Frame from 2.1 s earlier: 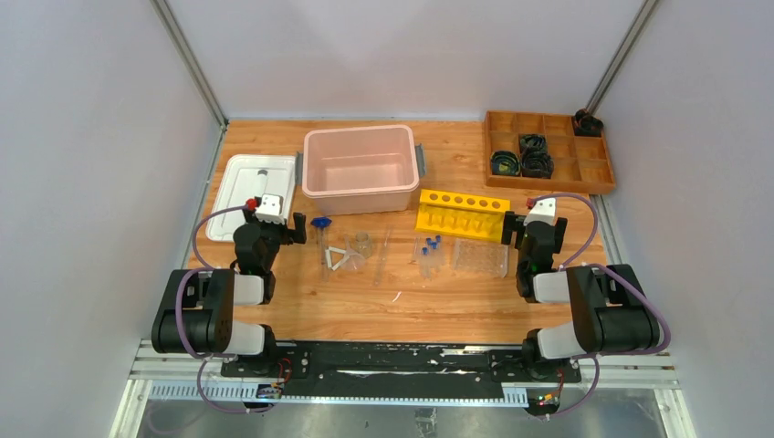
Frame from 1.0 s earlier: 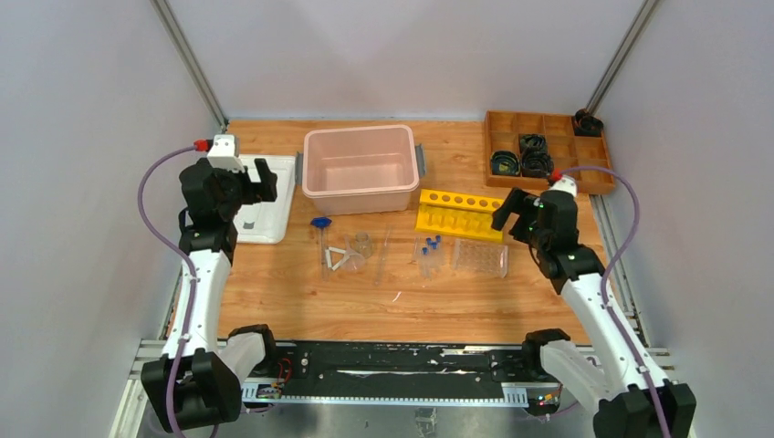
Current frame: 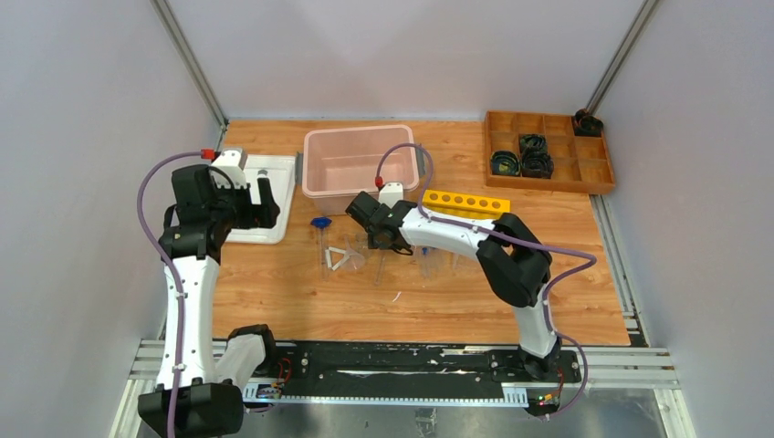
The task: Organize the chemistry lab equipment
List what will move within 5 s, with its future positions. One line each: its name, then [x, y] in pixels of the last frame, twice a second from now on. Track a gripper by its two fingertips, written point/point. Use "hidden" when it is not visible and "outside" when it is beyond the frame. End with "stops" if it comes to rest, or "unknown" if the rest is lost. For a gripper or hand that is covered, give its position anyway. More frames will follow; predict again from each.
clear glass test tube: [382, 258] [387, 260] [399, 269] [369, 230] [333, 202] [325, 205] [324, 211] [351, 209] [407, 190] [452, 176] [472, 173]
robot's left gripper: [243, 206]/[279, 208] [246, 202]/[282, 205] [257, 197]/[291, 203] [297, 212]/[320, 227] [321, 221]/[334, 234] [328, 225]/[337, 231] [330, 225]/[332, 228] [328, 225]/[331, 229] [317, 216]/[335, 238] [299, 214]/[326, 231] [299, 213]/[326, 230]
robot's right gripper: [381, 242]/[400, 241] [383, 243]/[393, 244] [405, 250]/[410, 251] [363, 205]/[369, 205] [326, 194]/[331, 194] [319, 190]/[325, 190] [322, 188]/[344, 187] [321, 184]/[338, 181] [339, 187]/[344, 186] [472, 160]/[479, 159] [471, 168]/[477, 167]

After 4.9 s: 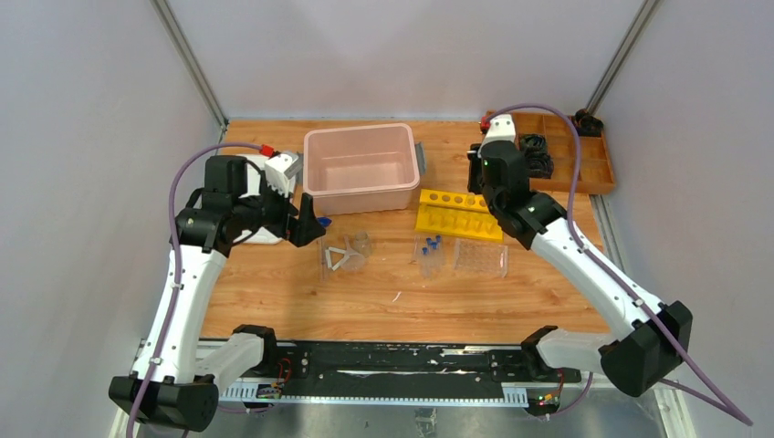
clear glass test tube: [472, 173] [473, 174] [473, 178] [469, 196] [467, 207] stops
clear glass test tube: [414, 252] [414, 252] [414, 252] [414, 252] [414, 252] [414, 252] [413, 252] [412, 252] [411, 252] [401, 246] [363, 219]
robot's right gripper: [473, 166]/[480, 166] [474, 166]/[480, 166] [475, 169]/[481, 169] [470, 179]/[476, 179] [460, 183]/[482, 183] [433, 188]/[448, 187] [411, 251]/[422, 248] [410, 247]/[420, 245] [402, 244]/[410, 242] [398, 240]/[398, 240] [362, 208]/[362, 208]

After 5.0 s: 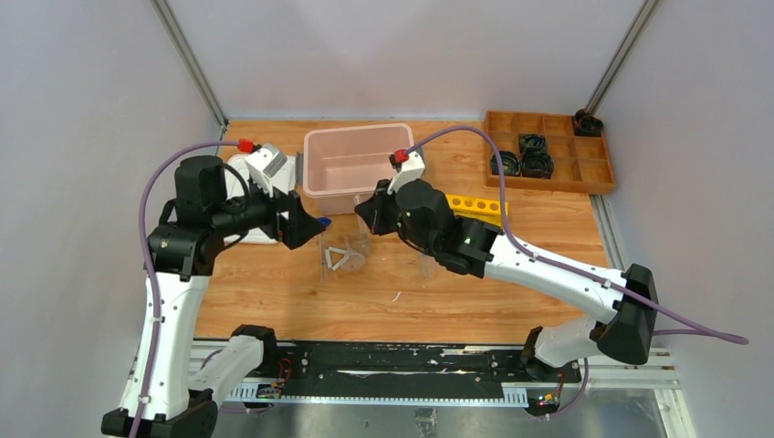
clear glass test tube: [360, 218] [331, 214] [329, 214] [326, 214] [326, 213] [329, 211] [414, 200] [440, 200] stops
robot's left gripper: [300, 204]/[326, 224] [317, 208]/[333, 226] [327, 209]/[329, 212] [329, 212]/[331, 214] [330, 219]/[331, 222] [326, 219]/[332, 229] [308, 207]/[332, 224] [301, 210]/[327, 225] stops
robot's right gripper: [359, 207]/[359, 207] [325, 197]/[325, 197] [318, 198]/[318, 198] [304, 190]/[324, 183] [314, 204]/[331, 197] [320, 205]/[322, 204] [415, 192]/[417, 191] [440, 194]/[443, 193] [438, 194]/[441, 194] [441, 199]/[443, 199] [442, 199]/[444, 199]

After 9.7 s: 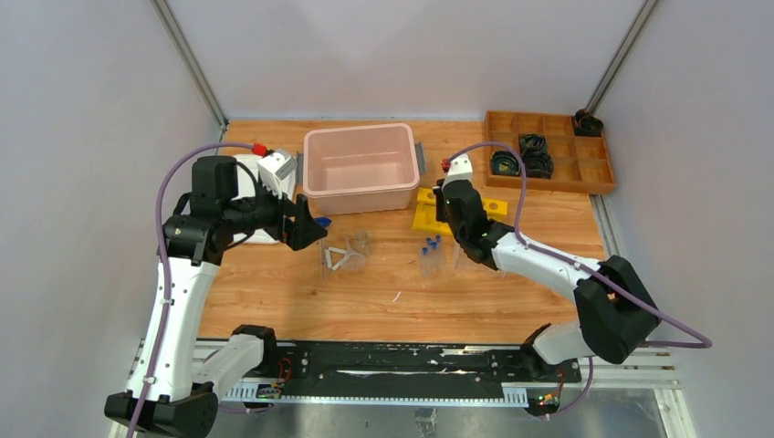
clear glass test tube: [422, 266] [422, 266] [422, 266] [422, 266] [422, 266] [422, 266] [422, 266] [422, 266] [420, 266] [419, 265] [400, 251]
robot's right gripper: [440, 195]/[443, 195] [440, 199]/[442, 199] [441, 193]/[444, 192] [439, 192]/[441, 191] [439, 194]/[441, 193] [440, 198]/[443, 198] [436, 204]/[452, 202] [426, 219]/[434, 217] [417, 254]/[423, 252] [414, 257]/[419, 255] [394, 239]/[394, 239]

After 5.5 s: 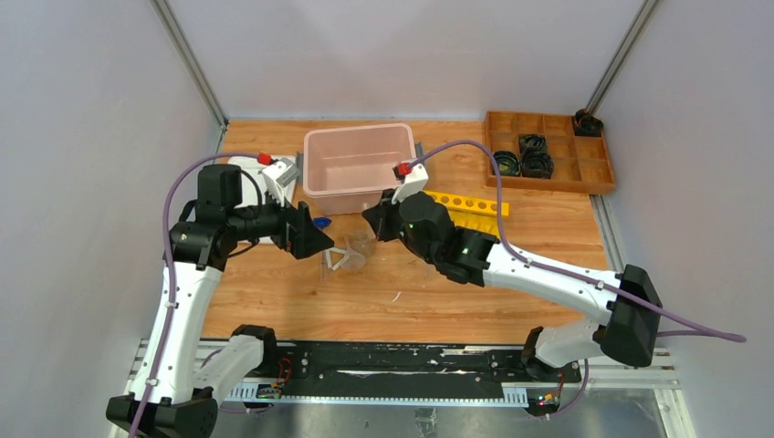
clear glass test tube: [369, 226] [342, 217] [337, 218] [333, 227] [328, 233] [326, 235] [362, 225] [421, 213] [450, 213] [479, 213] [479, 216]
robot's left gripper: [313, 224]/[334, 241] [324, 214]/[343, 223] [337, 219]/[345, 224] [339, 224]/[340, 226] [335, 245]/[336, 249] [333, 244]/[334, 247] [325, 228]/[340, 257] [320, 223]/[339, 248] stops
robot's right gripper: [367, 211]/[367, 211] [336, 201]/[336, 201] [330, 197]/[330, 197] [324, 195]/[336, 193] [324, 212]/[338, 207] [321, 227]/[328, 224] [341, 222]/[343, 222] [460, 201]/[462, 201] [496, 203]/[498, 203] [488, 198]/[490, 199] [486, 203]/[489, 203]

